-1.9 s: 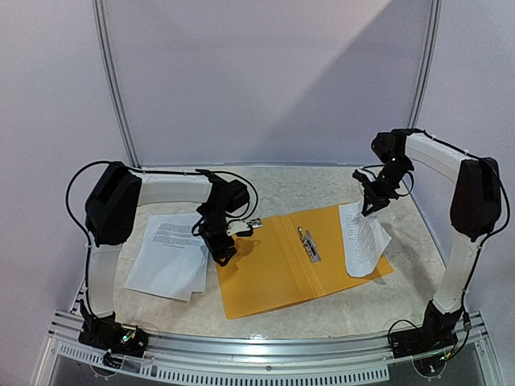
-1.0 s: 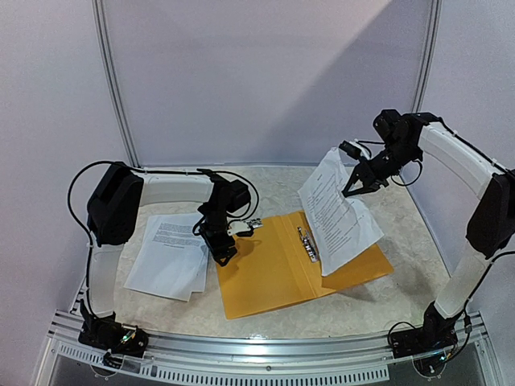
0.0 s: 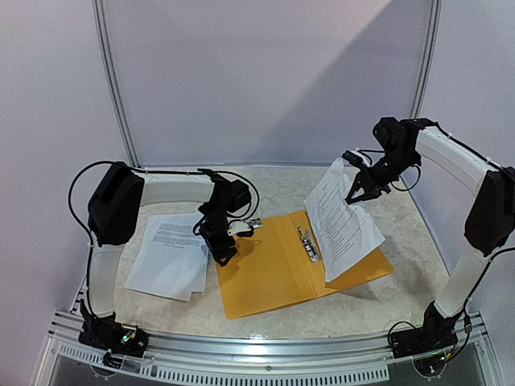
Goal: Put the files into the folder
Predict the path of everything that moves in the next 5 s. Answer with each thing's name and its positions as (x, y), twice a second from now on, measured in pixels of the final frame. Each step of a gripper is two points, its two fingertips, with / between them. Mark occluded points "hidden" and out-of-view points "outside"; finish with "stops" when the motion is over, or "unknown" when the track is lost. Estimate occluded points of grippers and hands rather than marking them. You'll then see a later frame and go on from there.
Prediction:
white sheet with printed list: (342, 222) (340, 224) (339, 225) (338, 224) (337, 223) (337, 229) (339, 234) (342, 238) (341, 241) stops
robot's left gripper: (214, 248)/(224, 266) (214, 249)/(225, 266) (215, 249)/(225, 267) (216, 249)/(226, 267) (216, 249)/(226, 268) (217, 250)/(226, 268) (217, 250)/(227, 269) (218, 250)/(227, 269) (218, 251)/(227, 269) (218, 251)/(227, 269) (221, 237)/(228, 257)
robot's right gripper: (348, 202)/(348, 202) (344, 203)/(344, 203) (342, 204)/(342, 204) (341, 204)/(341, 204) (342, 203)/(342, 203) (340, 208)/(340, 208) (340, 216)/(347, 218) (344, 228)/(360, 228) (345, 236)/(368, 233) (352, 234)/(376, 228) (330, 186)/(356, 180)

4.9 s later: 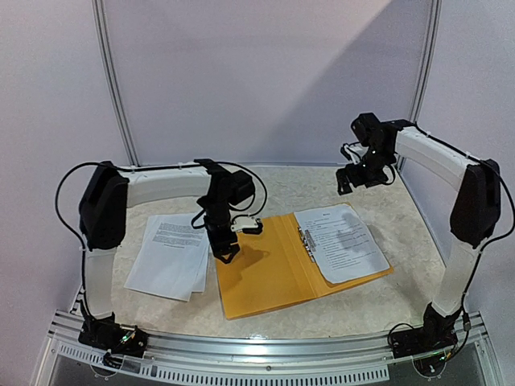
white sheet with printed paragraphs: (169, 256) (169, 256) (169, 256) (168, 255) (163, 252) (162, 252) (160, 250) (164, 246) (205, 212) (314, 175) (345, 173)
robot's left gripper: (221, 243)/(228, 263) (158, 216)/(172, 227) (125, 252)/(139, 258) (127, 259)/(140, 265) (128, 259)/(141, 268) (129, 260)/(142, 269) (130, 260)/(142, 270) (132, 248)/(146, 256) (136, 213)/(151, 222) (195, 221)/(205, 238) (213, 243)/(219, 264)
robot's right gripper: (339, 193)/(365, 186) (229, 185)/(251, 188) (177, 254)/(195, 259) (182, 262)/(200, 268) (177, 254)/(193, 264) (173, 245)/(187, 258) (171, 244)/(173, 246) (178, 243)/(178, 243) (226, 201)/(226, 201) (347, 151)/(347, 151) (353, 166)/(353, 166)

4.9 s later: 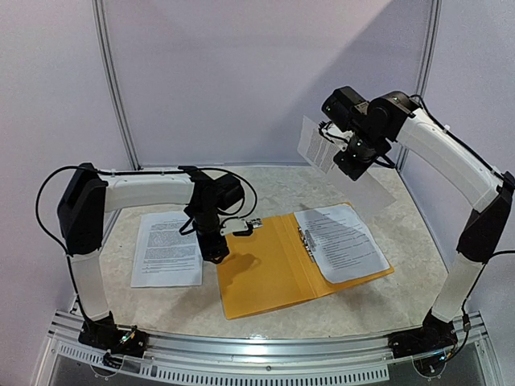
white sheet with printed paragraphs: (344, 168) (352, 203) (343, 210) (347, 223) (350, 233) (350, 240) (343, 233) (336, 228) (339, 240) stops
robot's left gripper: (212, 242)/(219, 263) (214, 253)/(220, 274) (215, 254)/(220, 275) (214, 254)/(220, 275) (215, 255)/(220, 276) (217, 257)/(221, 279) stops
robot's right gripper: (353, 165)/(353, 165) (357, 201)/(357, 201) (347, 203)/(347, 203) (352, 212)/(352, 212) (353, 223)/(353, 223) (357, 226)/(357, 226) (353, 220)/(353, 220) (345, 213)/(345, 213) (346, 227)/(346, 227) (349, 226)/(349, 226) (346, 224)/(354, 225)

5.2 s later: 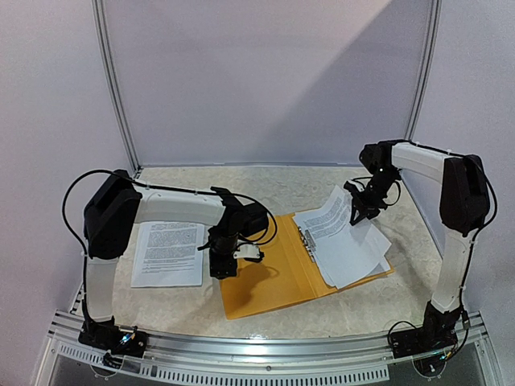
robot's left gripper: (220, 257)/(222, 280) (220, 259)/(222, 282) (220, 259)/(222, 282) (220, 259)/(221, 283) (220, 260)/(221, 284) (220, 261)/(220, 284) (220, 261)/(220, 284) (220, 261)/(220, 284) (236, 231)/(240, 254) (256, 235)/(268, 249) (258, 242)/(270, 255)
robot's right gripper: (352, 224)/(356, 224) (355, 229)/(355, 229) (352, 233)/(352, 233) (349, 234)/(359, 236) (356, 220)/(380, 220) (354, 224)/(372, 224) (351, 224)/(368, 225) (348, 206)/(366, 206) (311, 198)/(322, 195) (293, 201)/(297, 200) (290, 216)/(293, 215)

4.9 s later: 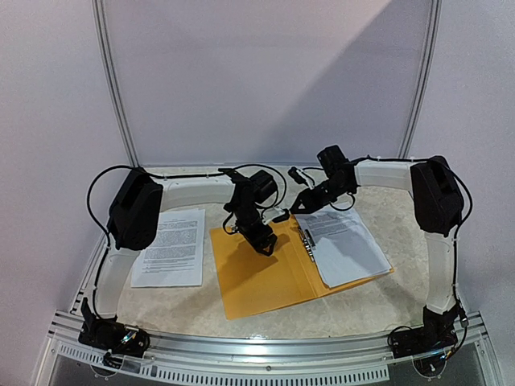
robot's right gripper: (290, 213)/(293, 211) (291, 221)/(293, 220) (291, 230)/(295, 229) (287, 229)/(290, 228) (290, 232)/(292, 231) (294, 237)/(297, 236) (299, 229)/(304, 227) (306, 240)/(312, 242) (312, 232)/(317, 231) (313, 251)/(311, 240) (310, 248)/(308, 238)

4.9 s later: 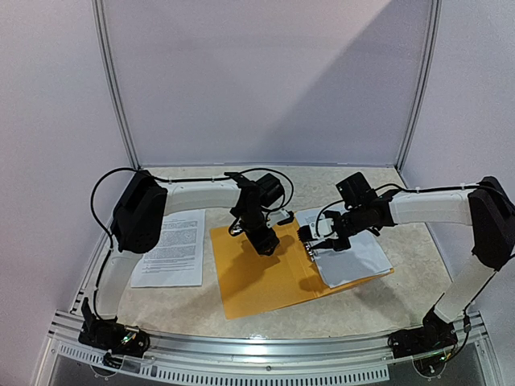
robot's left gripper: (260, 239)/(271, 255) (260, 240)/(271, 255) (260, 240)/(272, 255) (260, 239)/(272, 255) (262, 239)/(273, 255) (262, 240)/(274, 256) (263, 240)/(274, 256) (263, 240)/(274, 256) (264, 240)/(275, 256) (266, 240)/(277, 256) (278, 243)/(287, 259)
robot's right gripper: (311, 248)/(308, 238) (309, 245)/(307, 238) (306, 247)/(305, 242) (310, 249)/(309, 247) (312, 256)/(311, 253) (314, 258)/(313, 256) (315, 260)/(314, 259) (315, 262)/(315, 261) (317, 257)/(317, 257) (320, 255)/(320, 255) (320, 252)/(320, 252)

